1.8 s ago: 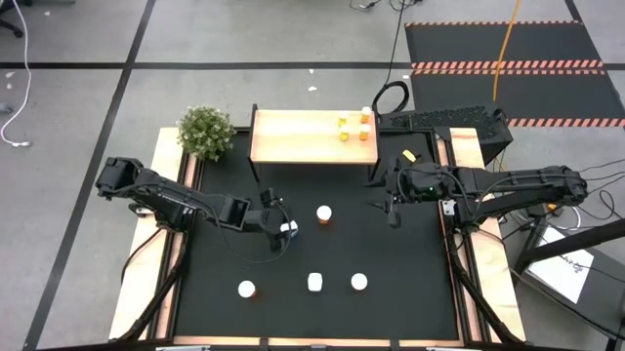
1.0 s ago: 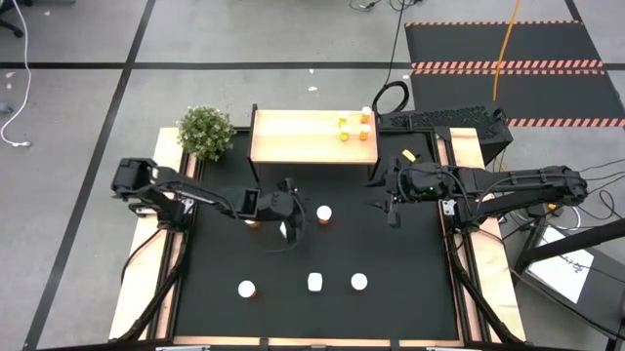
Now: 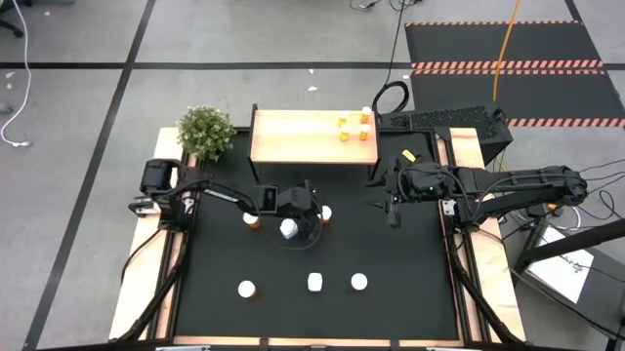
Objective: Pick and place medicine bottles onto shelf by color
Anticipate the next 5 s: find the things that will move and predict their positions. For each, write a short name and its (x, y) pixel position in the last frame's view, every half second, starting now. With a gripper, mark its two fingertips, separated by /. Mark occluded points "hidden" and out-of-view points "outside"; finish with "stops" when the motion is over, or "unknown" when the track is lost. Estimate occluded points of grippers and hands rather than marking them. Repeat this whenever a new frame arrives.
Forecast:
orange bottle with white cap: (323, 214) (323, 214) (323, 214) (322, 208) (315, 182) (309, 155) (308, 111) (320, 112) (316, 114) (319, 115) (321, 117)
left gripper: (324, 201)/(320, 228) (326, 204)/(322, 228) (326, 210)/(323, 223) (325, 204)/(322, 217) (320, 175)/(318, 189) (314, 146)/(314, 162) (309, 104)/(313, 119) (321, 106)/(325, 119) (318, 107)/(321, 120) (321, 109)/(324, 121) (323, 110)/(327, 125)

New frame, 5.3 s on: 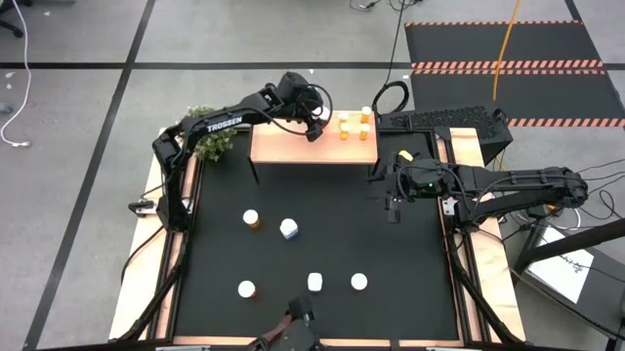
orange bottle with white cap: (358, 283) (358, 283) (358, 283) (358, 283) (358, 283) (358, 283) (358, 283) (355, 284) (354, 281) (351, 273) (349, 266)
left gripper: (322, 107)/(327, 126) (319, 105)/(328, 124) (331, 162)/(333, 184) (340, 212)/(338, 238) (342, 240)/(340, 267) (344, 250)/(341, 277) (350, 256)/(345, 284) (351, 256)/(346, 284) (351, 256)/(347, 284) (348, 255)/(343, 283) (346, 254)/(340, 281)
right gripper: (366, 180)/(367, 199) (366, 180)/(367, 199) (368, 181)/(369, 198) (371, 185)/(372, 201) (374, 214)/(376, 230) (369, 255)/(374, 273) (358, 266)/(365, 289) (349, 271)/(355, 294) (348, 275)/(353, 291) (347, 269)/(350, 283) (345, 261)/(348, 276)

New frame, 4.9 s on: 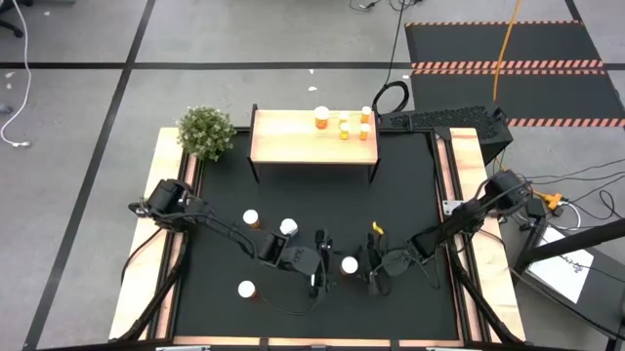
orange bottle with white cap: (349, 266) (349, 265) (349, 263) (349, 262) (349, 262) (348, 262) (346, 260) (338, 239) (325, 176) (321, 142) (322, 136)
left gripper: (346, 254)/(339, 282) (349, 250)/(345, 277) (352, 251)/(349, 274) (353, 253)/(351, 272) (353, 255)/(351, 271) (352, 256)/(350, 270) (350, 254)/(348, 268) (342, 232)/(340, 247) (328, 167)/(330, 183) (324, 134)/(327, 149) (325, 129)/(328, 143)

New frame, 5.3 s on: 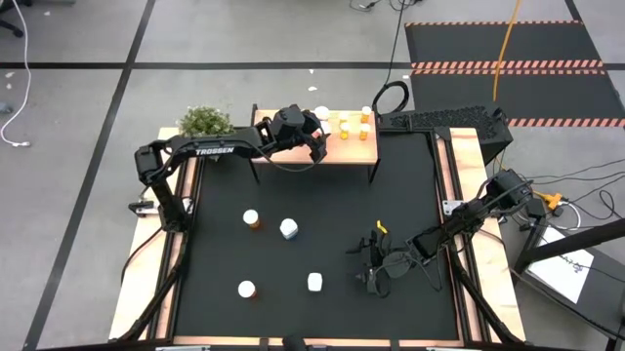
left gripper: (325, 126)/(328, 139) (325, 128)/(328, 140) (325, 126)/(330, 141) (324, 120)/(332, 139) (310, 142)/(312, 165) (298, 172)/(302, 197) (288, 203)/(295, 230) (285, 210)/(294, 236) (292, 218)/(297, 238) (291, 221)/(295, 235) (297, 214)/(299, 228)
right gripper: (345, 253)/(349, 277) (345, 253)/(349, 277) (345, 253)/(349, 277) (345, 253)/(349, 277) (345, 256)/(349, 279) (348, 250)/(357, 274) (352, 241)/(365, 268) stops

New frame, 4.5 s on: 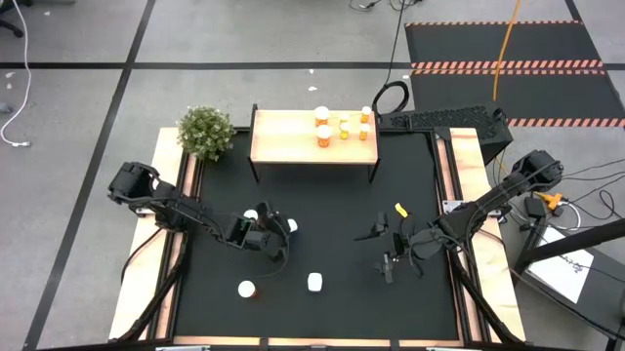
white bottle with blue label: (290, 227) (296, 220) (293, 163) (291, 129) (293, 111) (295, 101) (297, 110) (296, 115) stops
left gripper: (291, 221)/(295, 235) (297, 214)/(299, 228) (297, 154)/(300, 170) (293, 119)/(296, 136) (294, 100)/(298, 118) (296, 91)/(300, 107) (297, 101)/(301, 114) (296, 106)/(299, 120) (297, 105)/(299, 121) (296, 115)/(297, 134) (295, 133)/(295, 156)

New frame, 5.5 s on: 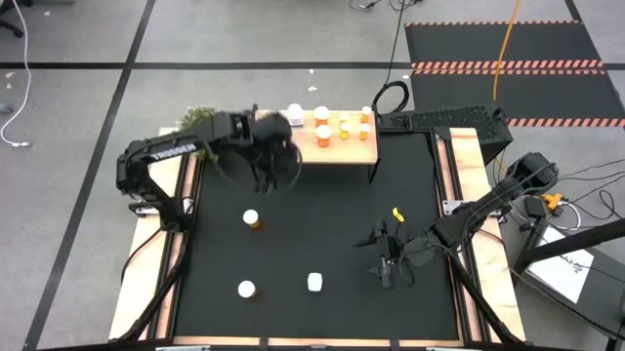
white square bottle: (314, 283) (314, 283) (314, 283) (313, 283) (313, 285) (310, 297) (310, 297) (310, 297) (309, 296) stops
left gripper: (294, 151)/(292, 178) (302, 206)/(296, 232) (309, 250)/(300, 274) (313, 254)/(306, 275) (316, 257)/(307, 279) (308, 267)/(297, 293) (304, 273)/(293, 300) (300, 279)/(288, 307) (298, 280)/(287, 304) (297, 281)/(286, 298) (296, 281)/(286, 294)
right gripper: (352, 246)/(365, 271) (337, 261)/(349, 285) (325, 276)/(334, 298) (318, 285)/(326, 302) (318, 289)/(324, 299) (318, 286)/(325, 295) (318, 290)/(325, 299) (318, 295)/(324, 303) (316, 289)/(322, 298) (314, 280)/(320, 290) (312, 275)/(318, 286)

